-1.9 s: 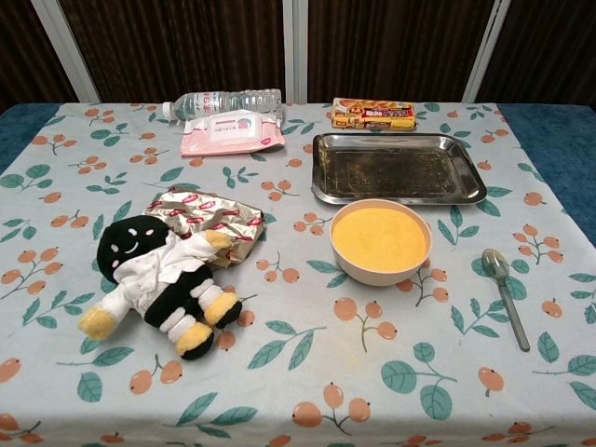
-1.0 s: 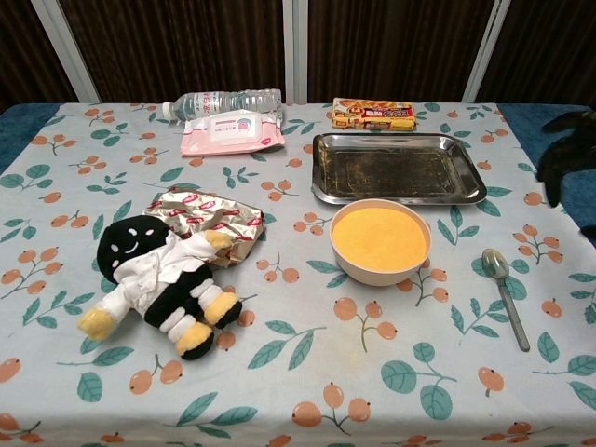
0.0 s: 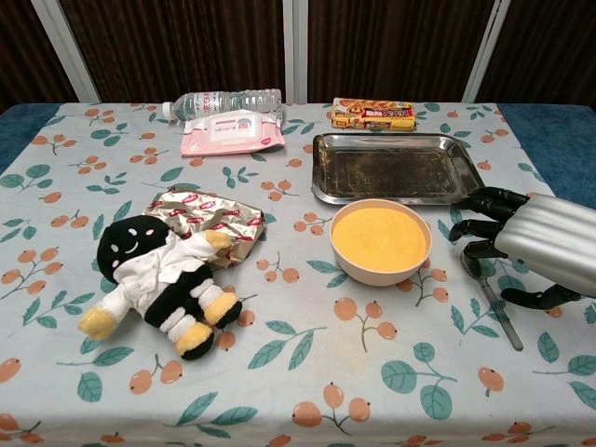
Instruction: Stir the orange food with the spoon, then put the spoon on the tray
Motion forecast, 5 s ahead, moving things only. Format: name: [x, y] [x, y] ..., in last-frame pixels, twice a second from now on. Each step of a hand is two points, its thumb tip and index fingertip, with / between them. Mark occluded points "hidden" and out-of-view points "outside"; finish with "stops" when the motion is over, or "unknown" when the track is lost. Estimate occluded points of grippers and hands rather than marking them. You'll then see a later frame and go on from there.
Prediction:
translucent plastic spoon: [490, 296] [487, 296] [485, 284] [471, 241] [394, 210] [367, 232] [361, 245] [361, 245] [362, 245] [363, 248] [397, 241]
right robot hand: [502, 294]/[473, 270] [495, 296]/[468, 282] [492, 281]/[478, 275] [476, 241]/[462, 235] [400, 207]/[389, 201] [374, 228]/[362, 224] [372, 223]/[356, 222] [361, 235]/[328, 240] [353, 252]/[314, 262] [364, 277]/[344, 291] [438, 266]/[439, 285]

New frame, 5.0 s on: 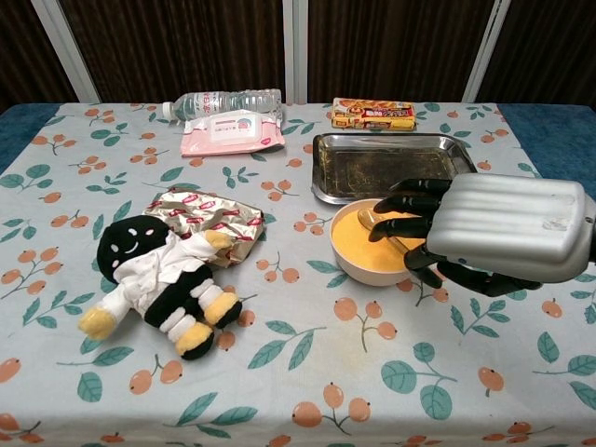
translucent plastic spoon: [397, 241] [397, 241] [397, 241] [397, 241] [393, 243] [381, 259] [378, 263] [381, 260] [389, 247] [385, 235] [383, 230]
right robot hand: [438, 266]/[439, 285] [468, 236]/[467, 257] [447, 210]/[431, 230] [426, 189]/[400, 217] [405, 193]/[381, 222] [392, 213]/[365, 213] [367, 261]/[312, 189] [387, 283]/[316, 199] [434, 266]/[362, 187] [441, 229]/[379, 154] [438, 202]/[401, 166]

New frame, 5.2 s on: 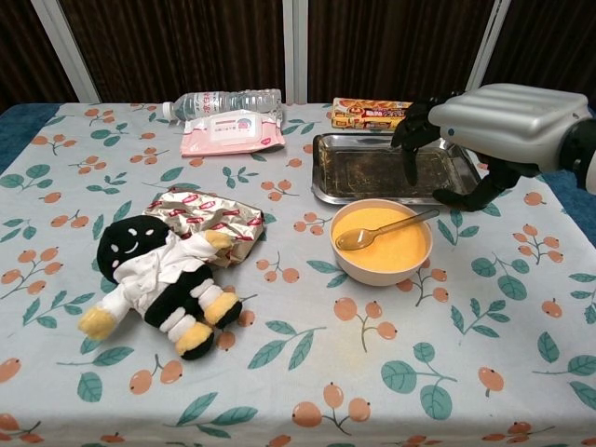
translucent plastic spoon: [383, 230] [383, 230] [383, 230] [383, 230] [384, 231] [386, 232] [404, 194] [411, 190] [396, 208] [390, 209] [404, 199]
right robot hand: [434, 194]/[412, 183] [407, 229]/[388, 218] [407, 236]/[386, 219] [402, 234]/[386, 222] [401, 229]/[389, 222] [401, 224]/[392, 221] [418, 178]/[409, 177] [422, 172]/[411, 170] [405, 186]/[393, 184] [402, 191]/[391, 186] [416, 179]/[404, 176]

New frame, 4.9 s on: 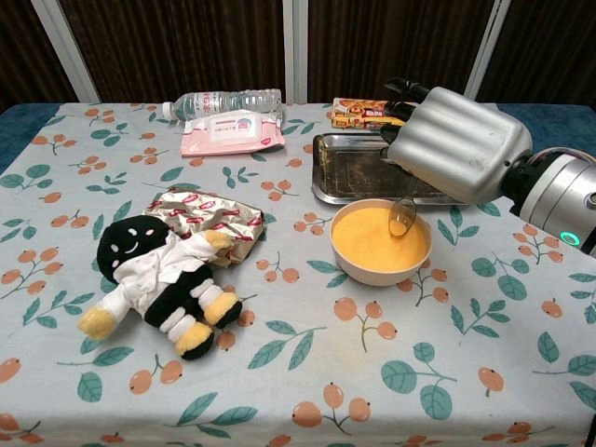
translucent plastic spoon: [409, 196] [385, 213] [385, 210] [385, 206] [390, 203] [384, 197] [385, 199] [389, 174] [389, 167] [396, 163] [401, 170]
right robot hand: [421, 175]/[410, 171] [395, 197]/[383, 193] [397, 193]/[385, 189] [398, 189]/[386, 184] [397, 182]/[385, 178] [389, 175]/[377, 171] [388, 178]/[376, 175] [394, 153]/[382, 149] [401, 148]/[388, 141] [421, 151]/[406, 134] [428, 152]/[405, 106]

